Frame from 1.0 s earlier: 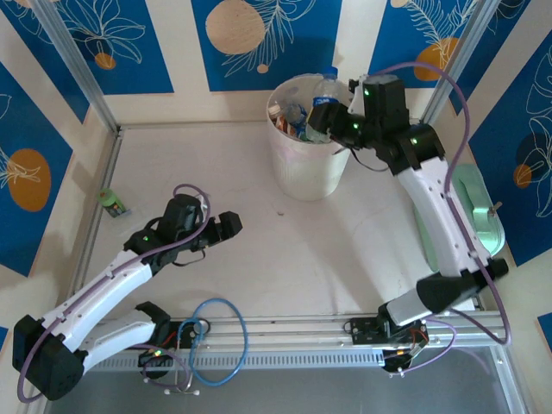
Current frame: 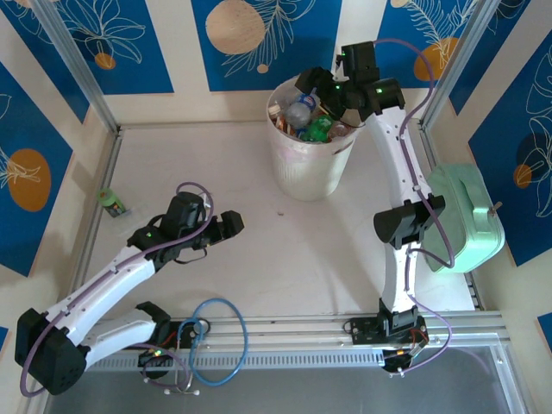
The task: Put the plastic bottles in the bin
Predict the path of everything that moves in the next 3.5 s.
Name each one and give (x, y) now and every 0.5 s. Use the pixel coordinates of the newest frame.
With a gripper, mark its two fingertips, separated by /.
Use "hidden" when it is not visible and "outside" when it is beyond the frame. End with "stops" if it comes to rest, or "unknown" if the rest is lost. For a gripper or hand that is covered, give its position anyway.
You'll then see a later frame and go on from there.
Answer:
clear bottle with blue label: (301, 109) (313, 100) stops
robot's left gripper: (218, 232)/(240, 223) (217, 233)/(239, 224) (215, 229)/(237, 220) (203, 220)/(230, 213) (166, 197)/(200, 193) (142, 200)/(174, 194) (156, 201)/(186, 200) (161, 196)/(191, 196)
robot's right gripper: (301, 87)/(321, 104) (303, 95)/(328, 109) (344, 95)/(345, 95) (333, 128)/(334, 128) (355, 197)/(387, 205) (367, 211)/(398, 218) (356, 193)/(385, 195) (350, 192)/(378, 192)

